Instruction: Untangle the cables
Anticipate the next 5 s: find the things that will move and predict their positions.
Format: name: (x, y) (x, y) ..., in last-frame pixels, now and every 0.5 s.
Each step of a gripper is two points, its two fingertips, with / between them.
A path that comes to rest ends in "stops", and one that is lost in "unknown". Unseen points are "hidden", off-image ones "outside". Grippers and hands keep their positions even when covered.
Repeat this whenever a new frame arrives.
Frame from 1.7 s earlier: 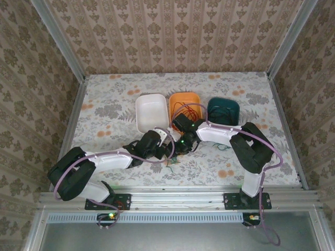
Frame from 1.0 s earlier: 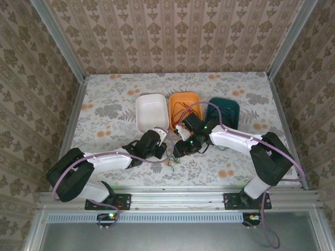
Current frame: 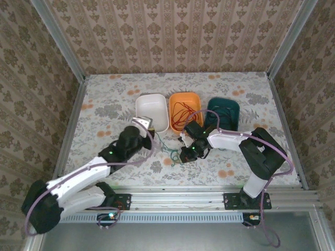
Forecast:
green cable: (167, 150) (151, 126) (141, 111) (142, 110) (146, 115) (152, 119) (157, 122) (155, 120) (152, 117) stops
green cable: (175, 156) (181, 150) (185, 147) (187, 146) (187, 145) (186, 144) (186, 143) (186, 141) (183, 137) (181, 135) (181, 134)
robot's left gripper: (153, 129)/(153, 129) (125, 112)/(125, 112) (108, 98)/(108, 98) (116, 100)/(116, 100) (120, 100)/(120, 100) (143, 100)/(144, 100) (151, 111)/(151, 111) (148, 97)/(160, 105) (149, 104)/(162, 113) (162, 126)/(170, 136) (167, 132)/(168, 133)
robot's right gripper: (182, 162)/(183, 162) (187, 159)/(188, 159) (196, 156)/(197, 156) (197, 156)/(197, 156) (195, 154)/(195, 154) (196, 154)/(196, 154) (195, 153)/(195, 153) (195, 152)/(195, 152) (191, 147)/(192, 147) (187, 146)/(187, 146) (186, 145)/(186, 145)

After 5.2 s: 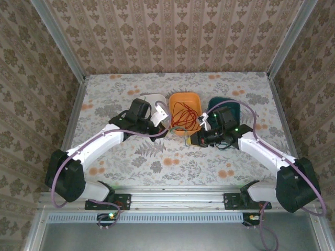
green cable: (181, 133) (189, 123) (193, 118) (162, 105) (156, 104) (156, 117) stops
robot's left gripper: (169, 132)/(169, 132) (169, 133)/(169, 133) (163, 127)/(167, 130) (113, 114)/(128, 112) (116, 121)/(132, 119) (128, 120)/(144, 120) (133, 121)/(149, 122) stops
robot's right gripper: (188, 143)/(188, 143) (201, 130)/(201, 130) (206, 126)/(206, 126) (175, 109)/(176, 109) (160, 115)/(167, 116) (177, 112)/(185, 112) (217, 147)/(227, 150) (221, 150)/(229, 155) (221, 147)/(229, 152) (223, 148)/(231, 153) (230, 151)/(239, 156)

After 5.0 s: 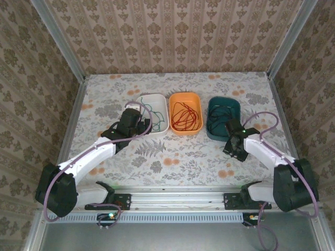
green cable: (229, 150) (230, 151) (229, 151) (224, 148) (200, 140) (177, 131) (159, 124) stops
robot's left gripper: (131, 121)/(148, 122) (131, 121)/(148, 122) (131, 122)/(147, 122) (131, 122)/(147, 122) (130, 122)/(147, 122) (118, 128)/(136, 126) (111, 130)/(129, 126) (86, 133)/(106, 127) (95, 124)/(113, 122) (94, 117)/(113, 115) (97, 118)/(115, 117)
robot's right gripper: (230, 152)/(238, 157) (237, 148)/(245, 155) (231, 147)/(236, 155) (231, 148)/(231, 149) (224, 152)/(224, 153) (166, 115)/(166, 115) (176, 113)/(184, 115) (232, 120)/(252, 126) (233, 118)/(252, 122) (227, 117)/(245, 118) (225, 117)/(243, 118)

